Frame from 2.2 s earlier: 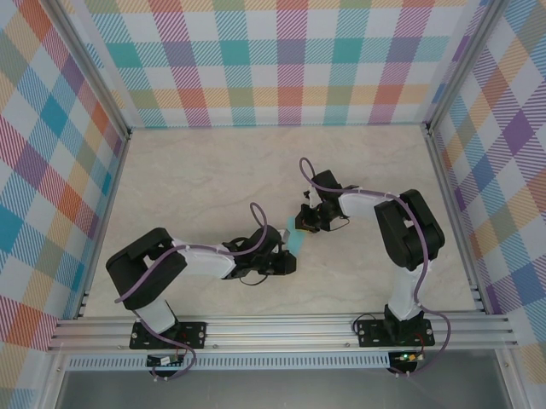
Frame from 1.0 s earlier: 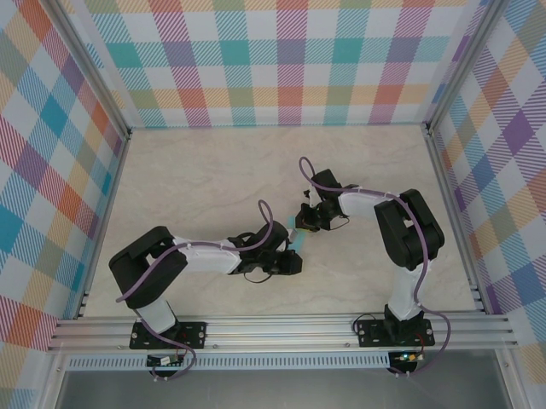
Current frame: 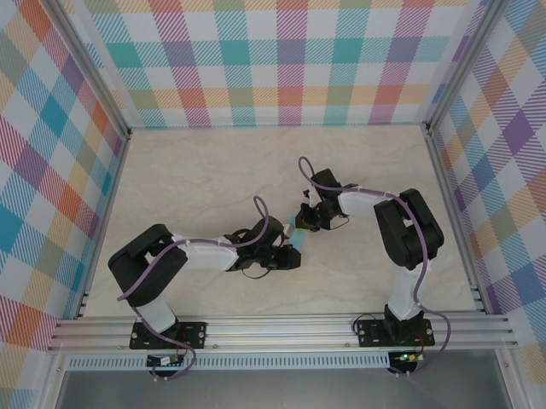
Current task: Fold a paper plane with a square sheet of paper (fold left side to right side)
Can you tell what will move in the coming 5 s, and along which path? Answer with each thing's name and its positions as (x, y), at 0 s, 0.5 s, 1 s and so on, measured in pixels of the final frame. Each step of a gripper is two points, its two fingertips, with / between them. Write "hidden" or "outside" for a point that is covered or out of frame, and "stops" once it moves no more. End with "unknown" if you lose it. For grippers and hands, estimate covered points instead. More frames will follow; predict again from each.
robot's left gripper: (297, 262)/(300, 262) (296, 265)/(299, 265) (291, 266)/(294, 266) (284, 267)/(288, 266) (292, 258)/(295, 257) (289, 261)/(289, 261) stops
robot's right gripper: (298, 227)/(299, 228) (298, 227)/(299, 228) (298, 227)/(299, 228) (298, 227)/(300, 227) (298, 227)/(300, 227) (300, 225)/(301, 225) (290, 243)/(291, 243) (289, 247)/(290, 247) (290, 247)/(291, 247) (292, 242)/(293, 242) (301, 227)/(302, 227)

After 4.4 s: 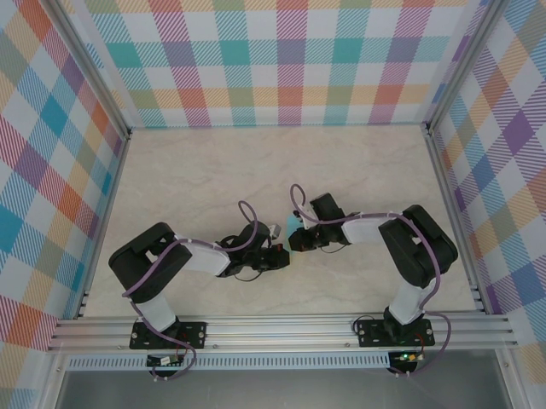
turquoise folded paper: (294, 233) (294, 233) (294, 233) (295, 233) (296, 233) (297, 233) (298, 230) (298, 231) (311, 234) stops
robot's left gripper: (289, 261)/(289, 261) (290, 261)/(290, 261) (290, 260)/(290, 260) (286, 264)/(286, 264) (276, 272)/(277, 272) (243, 230)/(256, 228) (233, 227)/(247, 225) (224, 228)/(238, 225) (217, 229)/(234, 225) (218, 225)/(246, 222) (219, 226)/(247, 226)
robot's right gripper: (290, 245)/(291, 245) (299, 230)/(301, 230) (304, 222)/(305, 222) (305, 220)/(307, 220) (305, 212)/(311, 214) (297, 206)/(316, 208) (300, 234)/(302, 234) (301, 225)/(302, 225) (320, 226)/(334, 229) (307, 246)/(322, 247) (304, 248)/(316, 249)

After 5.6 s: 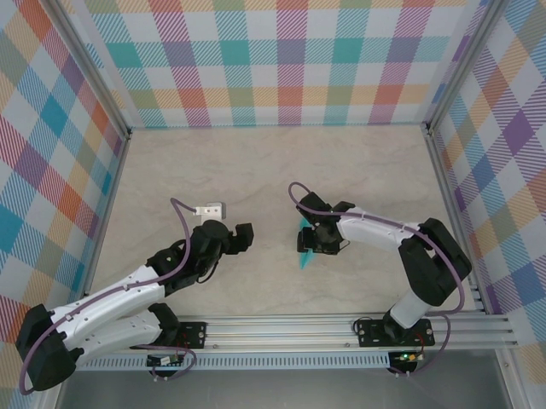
turquoise folded paper: (310, 234) (306, 234) (303, 233) (302, 233) (303, 227) (307, 199) (308, 182) stops
robot's left gripper: (218, 226)/(247, 226) (219, 226)/(247, 226) (219, 226)/(247, 226) (218, 226)/(247, 226) (216, 229)/(245, 229) (217, 231)/(245, 233) (218, 234)/(246, 236) (218, 235)/(246, 237) (212, 230)/(243, 231) (176, 211)/(207, 202) (159, 220)/(190, 213)
robot's right gripper: (304, 249)/(322, 250) (304, 248)/(317, 249) (299, 246)/(311, 246) (299, 246)/(310, 246) (302, 242)/(303, 242) (310, 183)/(311, 183) (309, 194)/(311, 194) (306, 199)/(313, 199) (304, 191)/(318, 190) (328, 185)/(361, 180) (372, 217)/(402, 221)

